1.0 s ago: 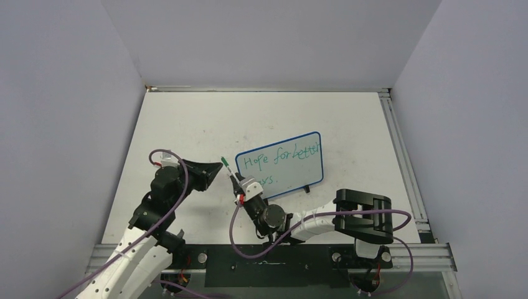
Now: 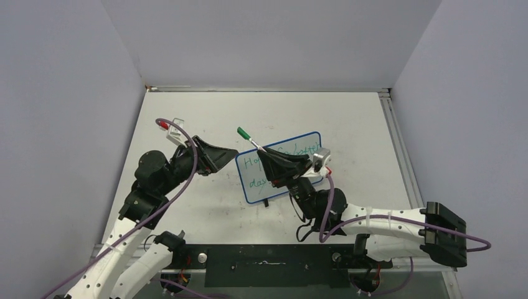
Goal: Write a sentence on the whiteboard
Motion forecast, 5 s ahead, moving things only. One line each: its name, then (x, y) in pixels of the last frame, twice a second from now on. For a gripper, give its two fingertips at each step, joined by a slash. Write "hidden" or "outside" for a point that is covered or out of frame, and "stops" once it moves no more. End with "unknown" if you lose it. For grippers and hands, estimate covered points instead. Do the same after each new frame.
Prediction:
green-capped white marker: (258, 146) (258, 150) (257, 156) (256, 159) (256, 159) (256, 159) (264, 170) (273, 181) (282, 197) (287, 217) (285, 222)
robot's left gripper: (227, 152)/(236, 150) (230, 147)/(238, 150) (232, 147)/(237, 149) (231, 145)/(235, 146) (234, 147)/(235, 147) (235, 145)/(236, 145) (238, 143)/(239, 143) (230, 143)/(241, 145) (186, 125)/(209, 125) (172, 148)/(196, 146) (155, 147)/(184, 140)
robot's right gripper: (259, 150)/(262, 148) (255, 156)/(257, 154) (256, 157)/(258, 155) (254, 161)/(255, 159) (254, 161)/(255, 159) (253, 159)/(254, 157) (254, 157)/(255, 155) (259, 161)/(261, 159) (279, 203)/(282, 202) (283, 206)/(303, 198) (311, 148)/(337, 146)

